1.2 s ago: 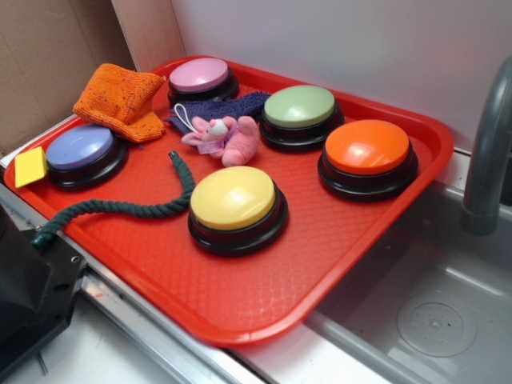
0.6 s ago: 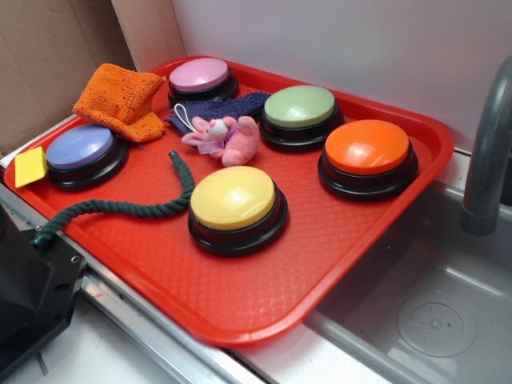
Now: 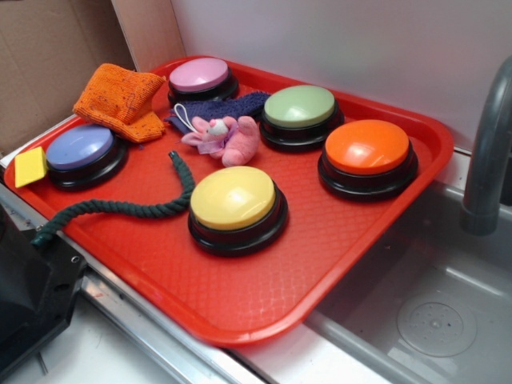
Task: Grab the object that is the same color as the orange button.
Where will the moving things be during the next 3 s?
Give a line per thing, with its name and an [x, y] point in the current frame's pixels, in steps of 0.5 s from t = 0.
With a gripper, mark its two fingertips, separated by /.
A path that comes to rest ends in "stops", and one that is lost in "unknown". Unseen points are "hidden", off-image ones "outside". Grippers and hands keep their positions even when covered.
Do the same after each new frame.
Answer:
orange cloth: [120, 102] [120, 102] [120, 102] [120, 102] [121, 101] [122, 87] [118, 74]
robot's right gripper: [24, 3]/outside [45, 43]/[101, 36] [58, 75]/[111, 65] [81, 117]/[130, 107] [98, 115]/[132, 108] [99, 84]/[116, 82] [104, 71]/[118, 71]

